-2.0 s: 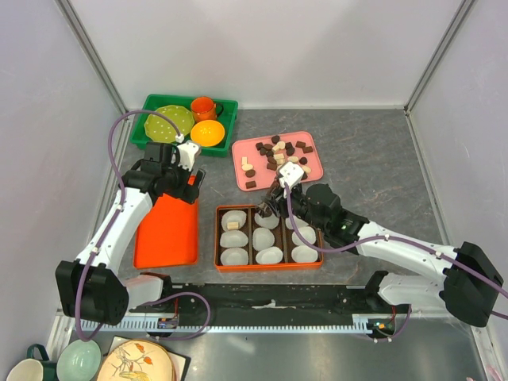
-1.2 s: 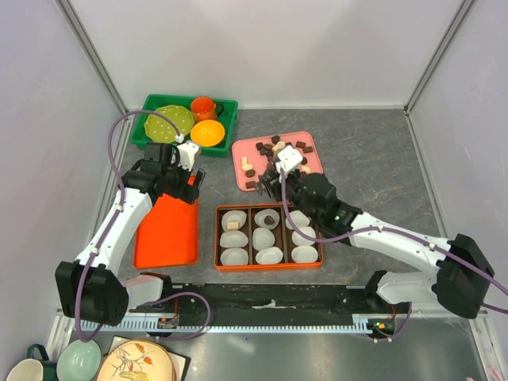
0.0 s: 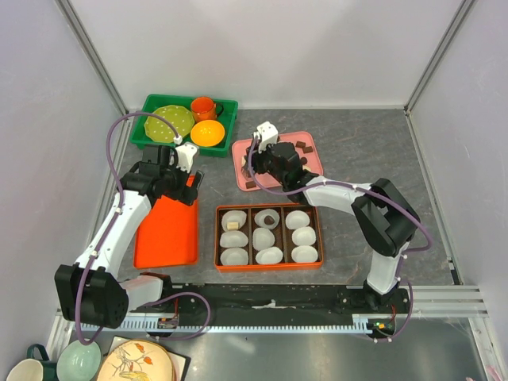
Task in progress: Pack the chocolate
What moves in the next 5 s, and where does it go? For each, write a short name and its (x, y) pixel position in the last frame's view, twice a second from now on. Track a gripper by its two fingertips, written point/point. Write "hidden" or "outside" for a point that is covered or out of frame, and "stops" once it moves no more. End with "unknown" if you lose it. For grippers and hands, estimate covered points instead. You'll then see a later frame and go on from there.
metal tongs: (250, 159) (250, 160) (261, 157) (280, 162) (294, 178) (302, 192) (302, 200) (294, 191) (273, 165) (264, 150) (265, 147)
round brown chocolate: (250, 173) (250, 173) (257, 170) (274, 176) (287, 192) (296, 207) (298, 218) stops
robot's right gripper: (246, 156)/(257, 150) (246, 156)/(254, 152) (252, 148)/(259, 144) (285, 163)/(293, 159) (300, 181)/(308, 178) (295, 192)/(302, 187) (295, 199)/(305, 194) (294, 189)/(302, 185) (266, 159)/(274, 155) (264, 150)/(274, 145) (263, 146)/(273, 141)

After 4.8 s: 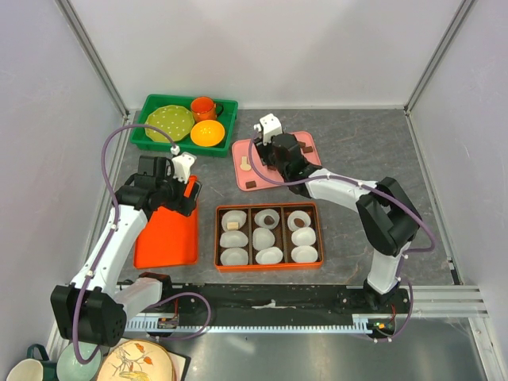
metal tongs: (264, 148) (265, 147) (262, 152) (263, 156) (266, 156) (277, 165) (275, 200) (270, 214) (266, 219) (263, 213) (259, 177)
brown rectangular chocolate: (271, 167) (271, 167) (266, 172) (266, 175) (267, 174) (274, 181) (271, 217) (269, 233) (267, 239) stops
robot's right gripper: (261, 147)/(272, 141) (260, 146)/(270, 140) (253, 152)/(262, 147) (258, 156)/(266, 152) (261, 156)/(266, 153) (270, 153)/(275, 150) (269, 201)/(273, 196) (262, 222)/(266, 218) (257, 221)/(261, 216) (258, 221)/(264, 213) (252, 165)/(258, 160)

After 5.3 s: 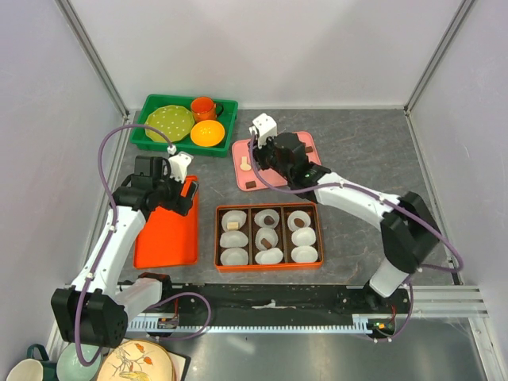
metal tongs: (256, 147) (255, 147) (256, 147) (265, 145) (270, 187) (272, 222) (271, 232) (270, 231) (261, 184) (249, 144) (246, 148)
brown rectangular chocolate: (256, 166) (256, 166) (256, 165) (262, 163) (264, 204) (271, 243) (272, 253) stops
robot's right gripper: (251, 150)/(258, 144) (252, 147)/(260, 141) (253, 147)/(258, 143) (260, 143)/(264, 140) (260, 185)/(263, 181) (268, 227)/(270, 222) (265, 239)/(268, 233) (262, 236)/(267, 227) (256, 180)/(260, 175) (245, 145)/(251, 141) (241, 148)/(249, 143)

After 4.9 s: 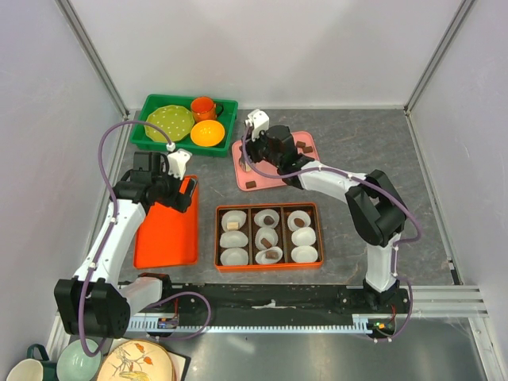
metal tongs: (246, 148) (245, 149) (240, 174) (234, 200) (232, 217) (232, 220) (233, 218) (247, 149) (243, 141) stops
white oval chocolate: (245, 167) (245, 167) (239, 192) (232, 217) (234, 235) (236, 239) stops
robot's right gripper: (242, 147)/(250, 141) (242, 148)/(247, 144) (248, 151)/(253, 148) (229, 201)/(233, 195) (228, 222)/(231, 216) (226, 225)/(231, 216) (227, 223)/(231, 215) (240, 148)/(244, 146) (239, 142)/(245, 138) stops

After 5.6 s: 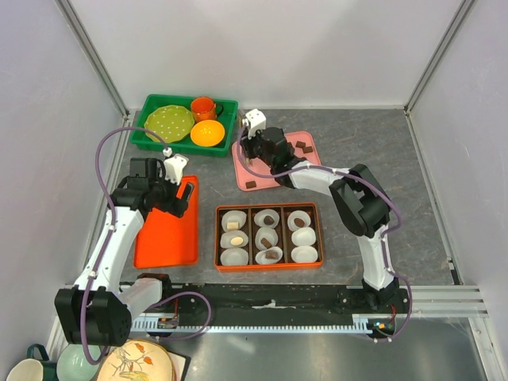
metal tongs: (245, 141) (250, 170) (240, 210) (229, 236) (228, 237) (232, 220) (257, 168) (278, 136) (284, 135) (287, 140) (292, 151)
white rectangular chocolate: (248, 161) (250, 191) (240, 230) (234, 257) stops
robot's right gripper: (241, 140)/(246, 137) (245, 160)/(249, 156) (234, 219)/(237, 212) (225, 244)/(227, 238) (224, 244)/(226, 235) (227, 235)/(230, 227) (255, 158)/(258, 155) (277, 137)/(280, 136) (279, 142)/(287, 138) (281, 141)/(290, 137) (286, 151)/(295, 147)

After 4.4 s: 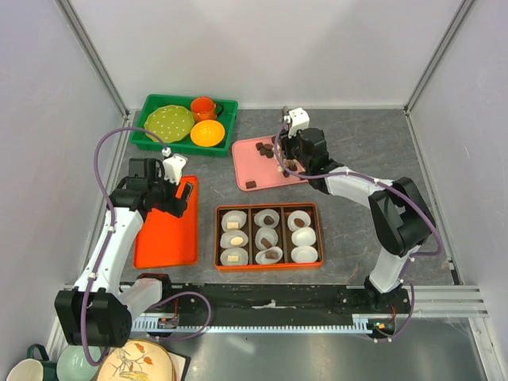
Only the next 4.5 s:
metal tongs: (287, 138) (291, 149) (293, 154) (293, 156) (292, 156) (294, 163) (299, 192) (307, 210) (307, 211) (277, 178)
dark oval chocolate: (286, 172) (286, 172) (287, 172) (287, 172) (287, 172) (290, 182) (296, 215) (307, 235) (307, 237) (300, 241)
robot's right gripper: (281, 141)/(290, 137) (286, 150)/(295, 147) (285, 151)/(294, 147) (286, 157)/(294, 153) (286, 154)/(291, 152) (288, 151)/(293, 149) (293, 199)/(297, 197) (301, 211)/(306, 208) (298, 210)/(307, 206) (274, 173)/(278, 171)

